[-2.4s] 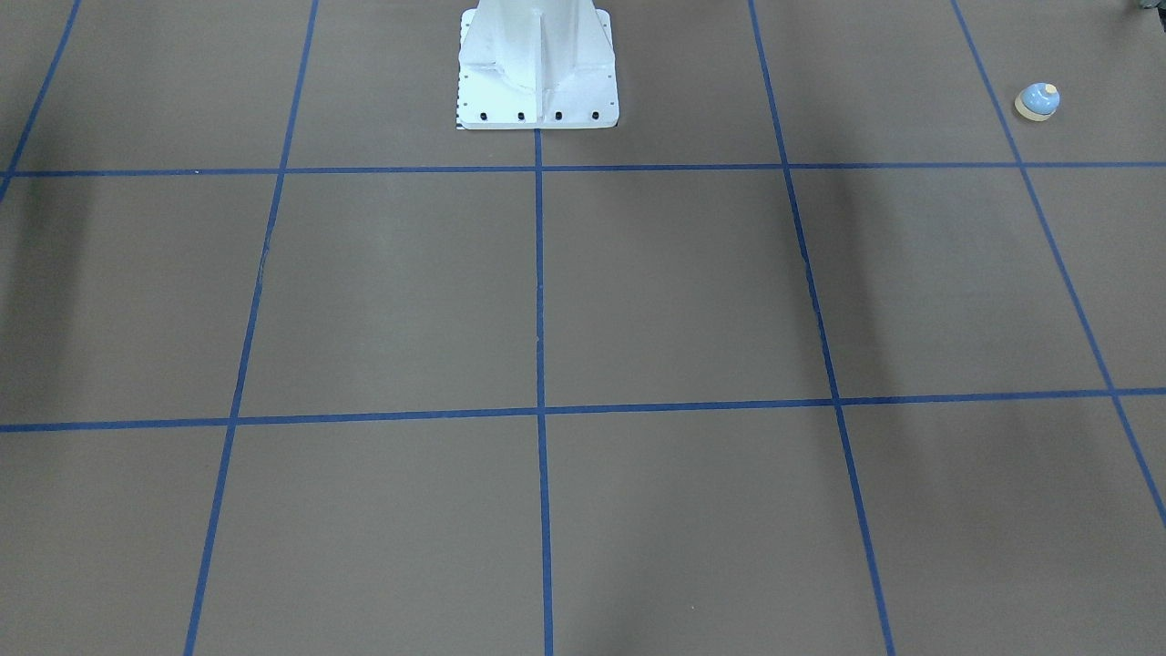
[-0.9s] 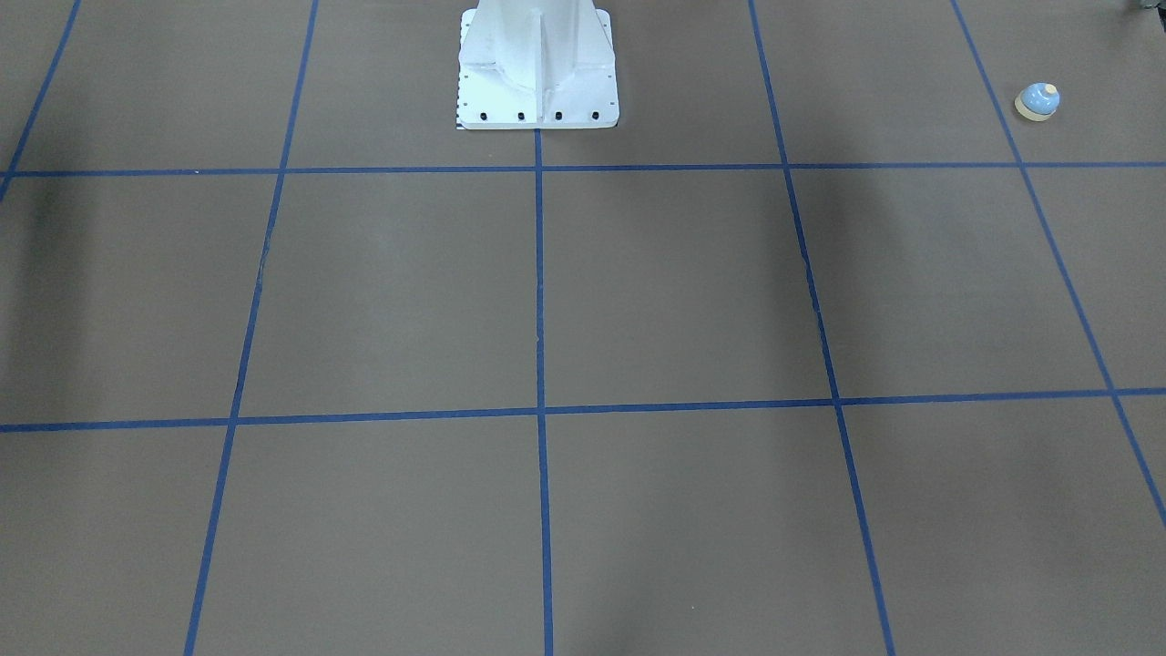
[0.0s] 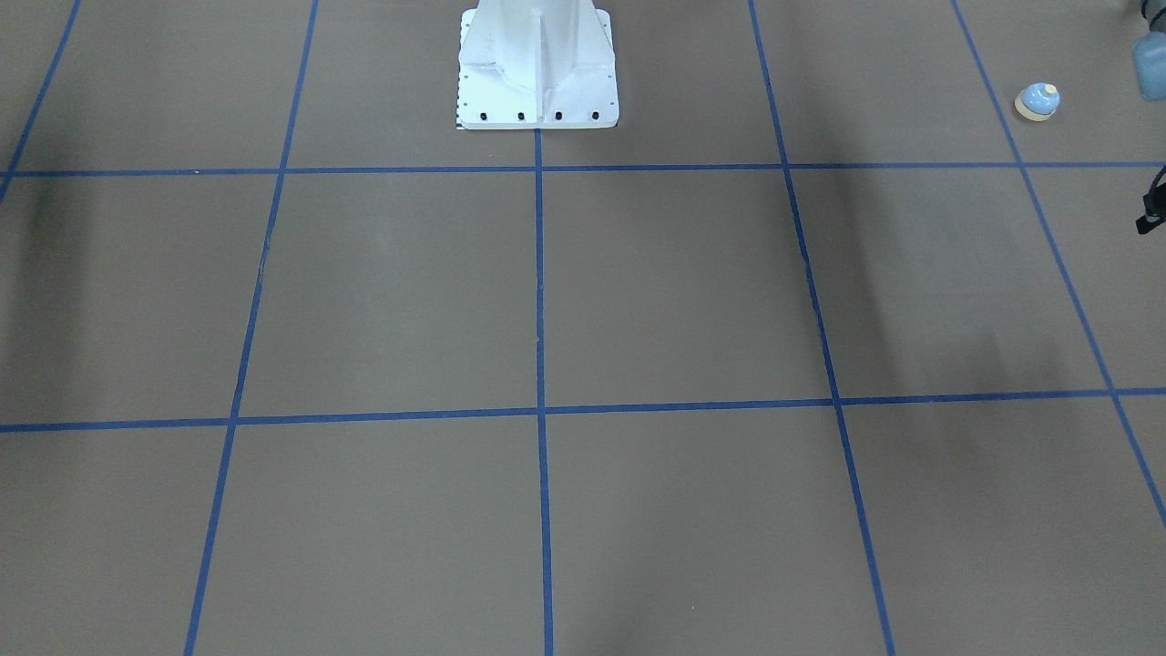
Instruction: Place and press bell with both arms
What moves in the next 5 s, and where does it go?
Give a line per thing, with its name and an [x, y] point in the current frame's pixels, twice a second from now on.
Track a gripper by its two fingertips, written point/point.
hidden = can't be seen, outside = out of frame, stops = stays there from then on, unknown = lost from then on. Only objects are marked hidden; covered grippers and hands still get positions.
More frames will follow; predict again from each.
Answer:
light blue bell: [1037, 102] [1037, 102] [1037, 102] [1037, 102] [1037, 102] [1037, 102] [1037, 102] [1037, 102] [1037, 102] [1018, 103] [998, 105]
robot's left gripper: outside/[1134, 225] [1130, 172]/[1072, 167] [1103, 118]/[1053, 111] [1079, 101]/[1030, 94] [1066, 97]/[1016, 90] [1072, 105]/[1021, 99] [1069, 113]/[1019, 107] [1067, 112]/[1017, 106] [1058, 111]/[1020, 106] [1047, 111]/[1014, 106] [1016, 104]/[983, 98]

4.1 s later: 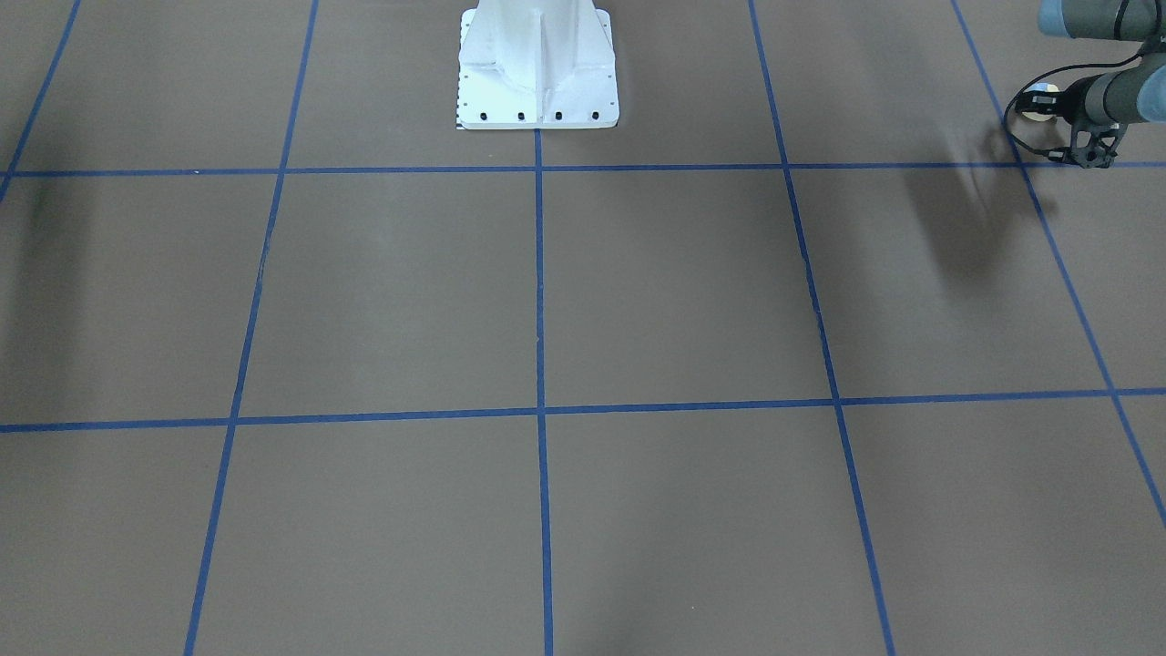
light blue bell: [1037, 102] [1016, 103] [996, 105] [968, 123] [922, 178] [853, 228] [752, 267] [650, 307] hidden hidden hidden
robot's left gripper: [1057, 111]/[1020, 106] [1045, 110]/[1012, 105] [1013, 103]/[980, 98] [977, 139]/[944, 134] [938, 192]/[902, 189] [899, 243]/[860, 241] [819, 300]/[776, 301] [683, 324]/[639, 328] [585, 347]/[543, 353] [569, 359]/[528, 366] [569, 356]/[527, 364]

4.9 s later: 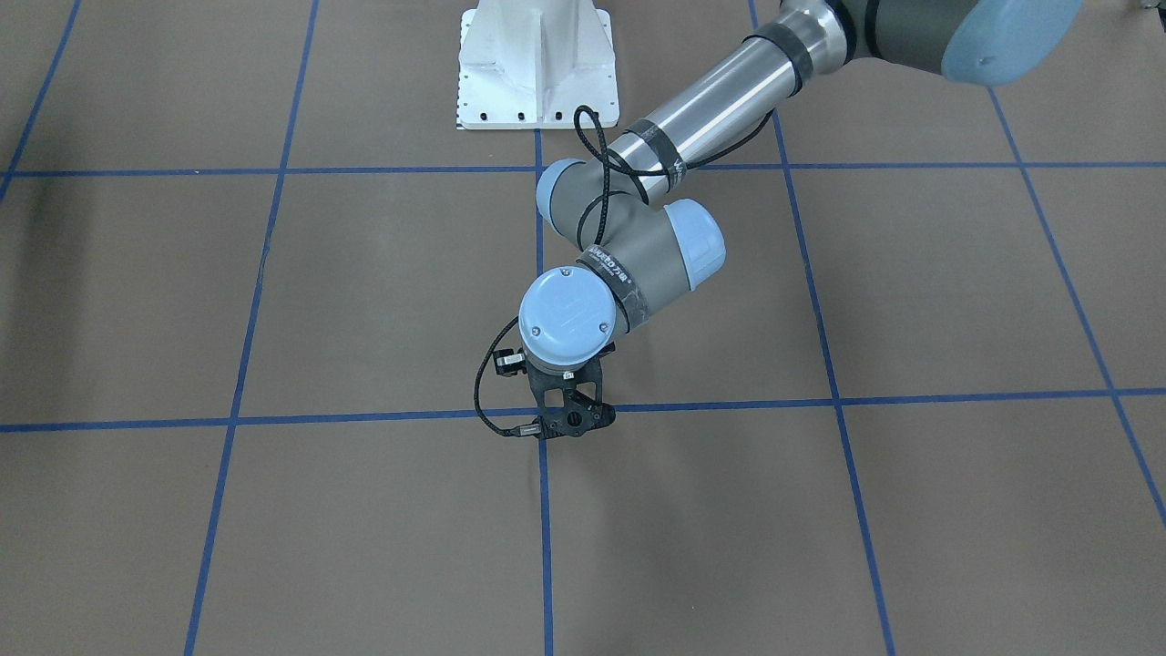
robot's left gripper: [568, 357]/[528, 365] [578, 353]/[516, 364] [587, 362]/[518, 374] [688, 361]/[615, 366] [930, 361]/[855, 353] [1164, 327]/[1080, 312] outside outside stops
robot's right gripper: outside outside outside outside outside outside [154, 313]/[68, 335] [379, 305]/[302, 326] [544, 328]/[479, 339] [551, 327]/[540, 329] [565, 335]/[565, 335]

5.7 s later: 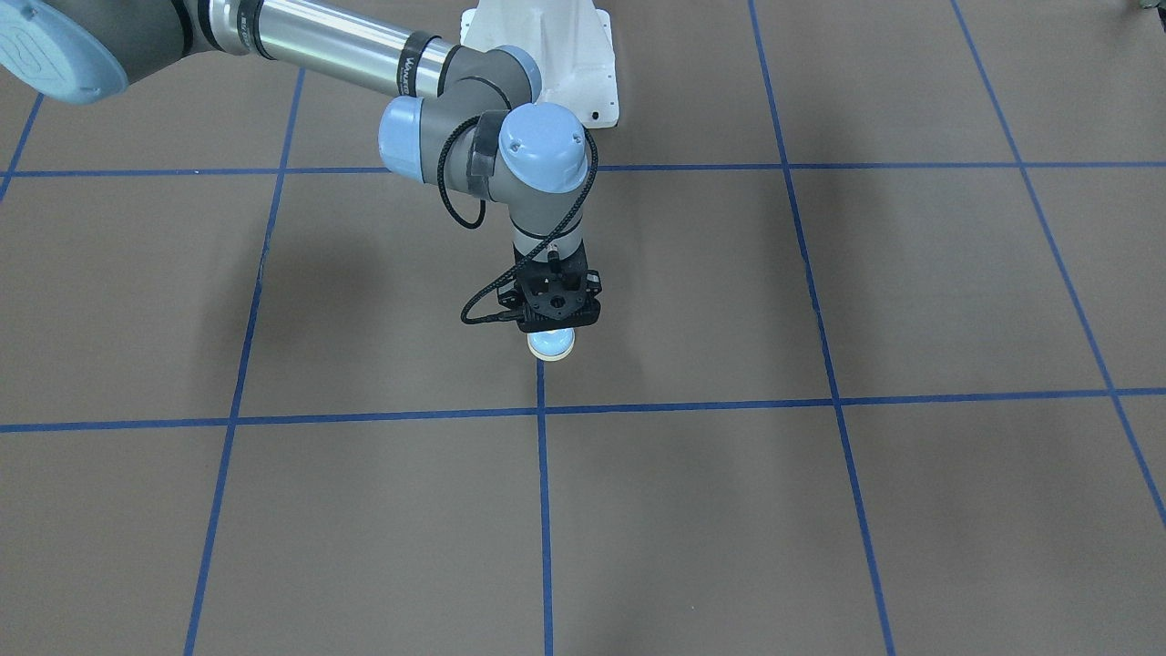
robot's right gripper: [557, 337]/[557, 337] [555, 338]/[555, 338] [559, 336]/[559, 336] [544, 339]/[538, 340] [424, 365]/[354, 377] [136, 399]/[40, 426] outside outside outside outside outside

